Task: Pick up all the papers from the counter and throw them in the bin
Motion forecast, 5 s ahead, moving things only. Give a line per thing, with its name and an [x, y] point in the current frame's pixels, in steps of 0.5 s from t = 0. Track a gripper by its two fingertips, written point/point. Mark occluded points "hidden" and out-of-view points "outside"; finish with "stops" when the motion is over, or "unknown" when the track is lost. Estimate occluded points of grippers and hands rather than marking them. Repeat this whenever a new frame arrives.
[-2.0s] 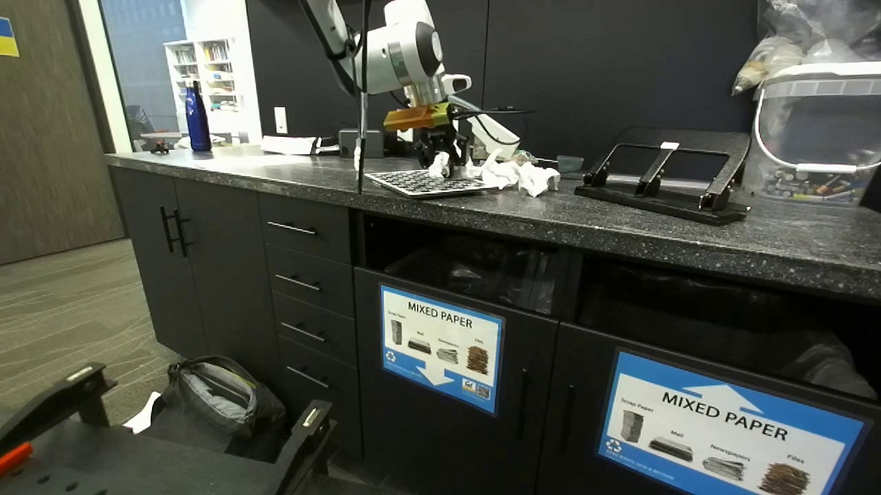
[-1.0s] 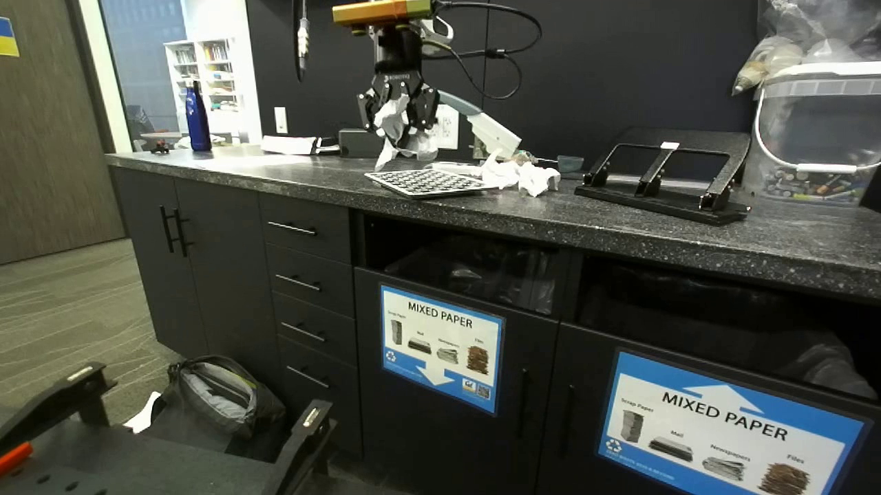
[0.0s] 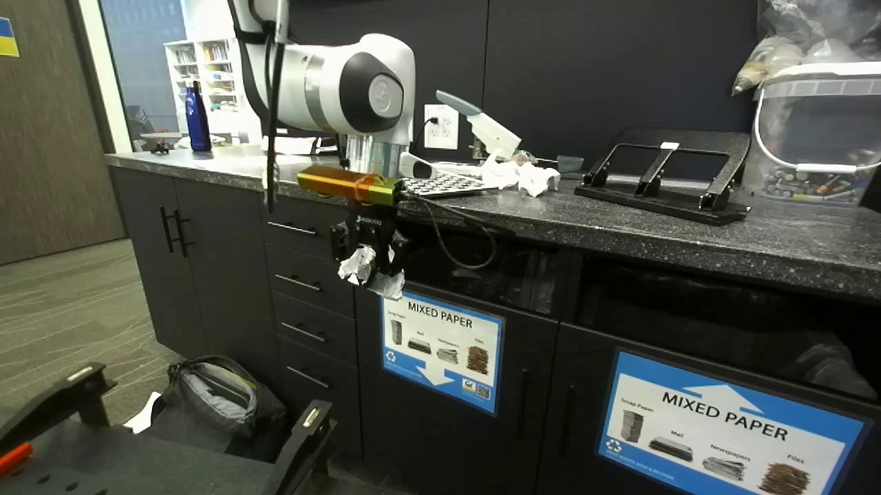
crumpled white paper: [372, 272] [378, 274] [398, 261] [412, 261] [426, 260] [439, 259] [447, 260] hidden hidden hidden hidden
gripper: [369, 289]/[364, 287] [377, 284]/[373, 282] [388, 274]/[384, 273] [409, 273]/[405, 272] [425, 270]/[421, 270] [431, 265]/[427, 264] [445, 264]/[423, 260] [458, 254]/[423, 251] [447, 269]/[411, 264] [438, 265]/[394, 261] [445, 196]/[397, 197]

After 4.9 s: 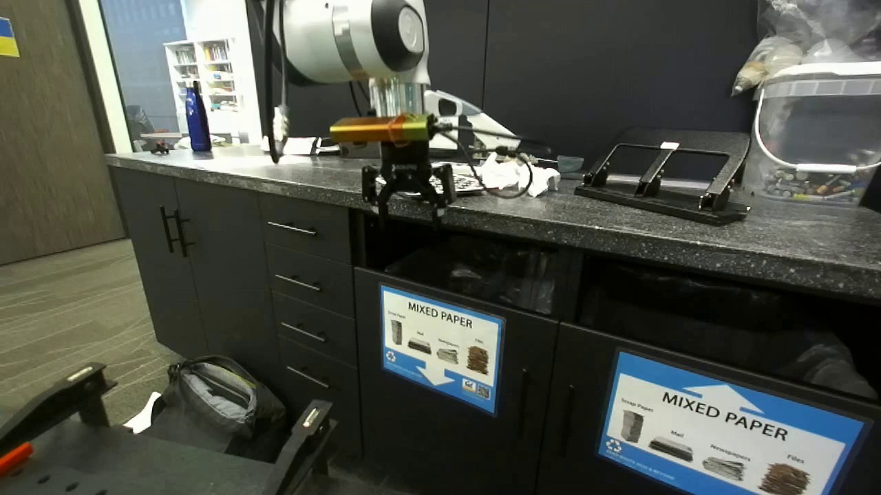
crumpled white paper: [538, 179] [538, 179] [538, 179] [538, 179] [538, 179] [536, 181] [521, 184] [492, 187] [461, 199] [446, 228] [431, 258]
gripper: [437, 228]/[388, 226] [477, 129]/[432, 133] [535, 156]/[492, 159] [547, 174]/[506, 172] [548, 187]/[525, 186] [535, 191]/[531, 191] [521, 195]/[517, 195] [489, 197]/[484, 196] [450, 205]/[445, 204] [428, 259]/[423, 258] [426, 279]/[422, 279]

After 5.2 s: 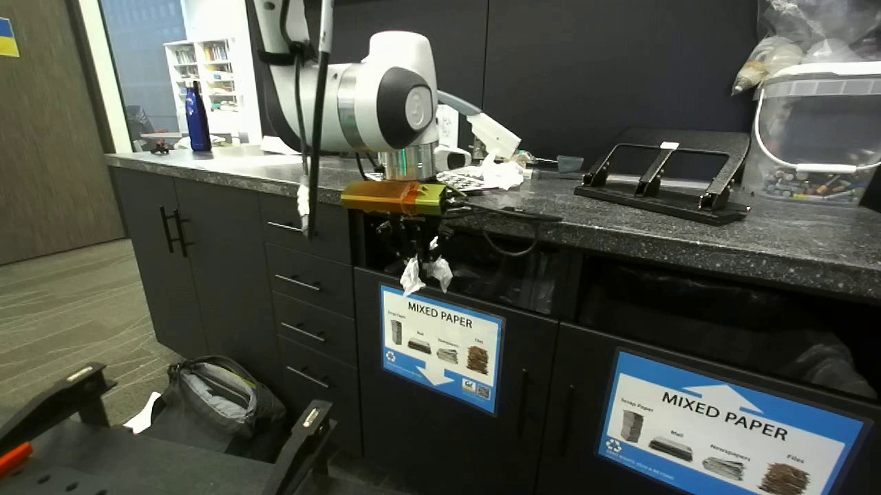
crumpled white paper: [425, 269] [422, 265] [425, 257] [426, 263] [442, 260] [458, 257] hidden hidden hidden hidden hidden
gripper: [421, 278]/[417, 277] [415, 271]/[411, 270] [416, 264]/[412, 263] [421, 271]/[417, 270] [438, 256]/[434, 255] [468, 267]/[454, 262] [468, 280]/[435, 268] [435, 264]/[397, 252] [410, 208]/[365, 197] [466, 123]/[419, 122] [486, 156]/[445, 158]

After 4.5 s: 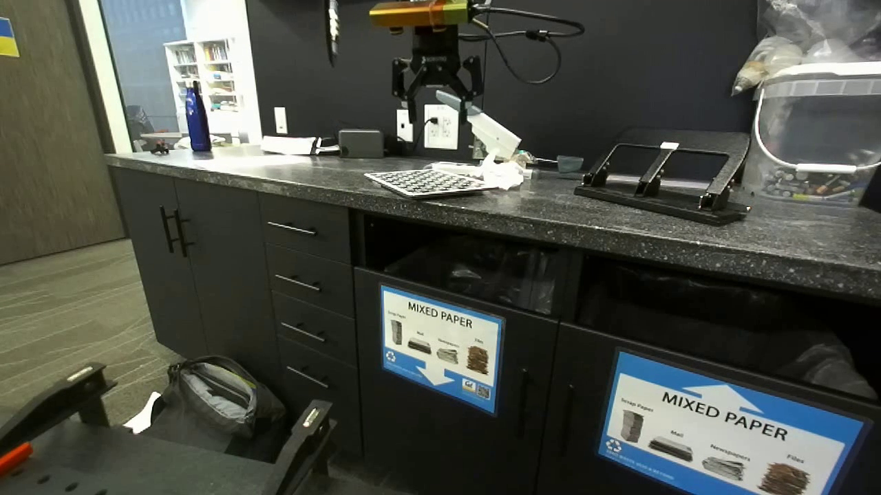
large crumpled white paper: [502, 172] [502, 172] [502, 172] [502, 172] [511, 170] [511, 170] [514, 172] [519, 170] [501, 151] [471, 138] [457, 139]
gripper: [463, 123]/[416, 123] [484, 154]/[442, 155] [518, 152]/[479, 161] [523, 164]/[485, 173] [539, 177]/[502, 183] [527, 183]/[510, 185] [524, 185]/[521, 185] [537, 183]/[534, 184] [519, 158]/[516, 158] [481, 124]/[477, 125] [471, 118]/[466, 120]

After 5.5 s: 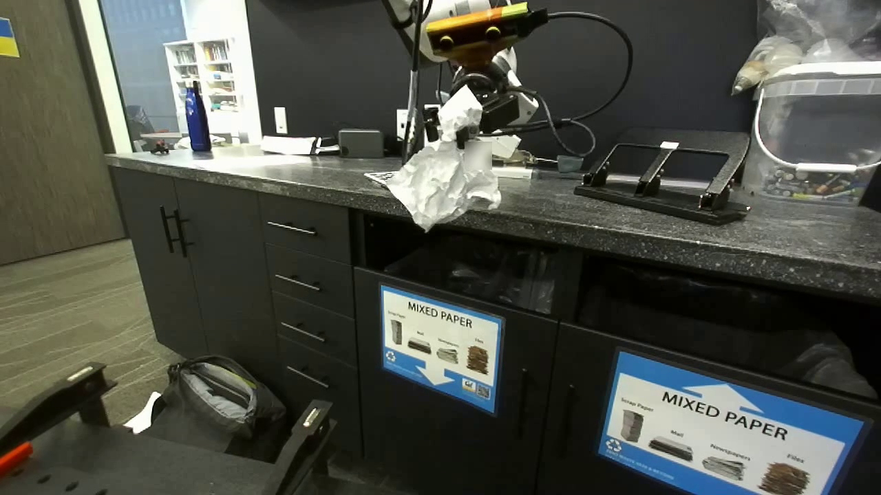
large crumpled white paper: [443, 168] [397, 186] [372, 222] [342, 272] [360, 277] [394, 271] [438, 258] [454, 255] [461, 261] hidden hidden
gripper: [463, 141]/[456, 142] [414, 178]/[409, 177] [387, 226]/[382, 225] [353, 286]/[347, 285] [353, 293]/[348, 292] [396, 294]/[393, 294] [435, 277]/[432, 276] [460, 262]/[451, 260] [470, 274]/[440, 269] [447, 282]/[405, 276] [413, 274]/[362, 267]

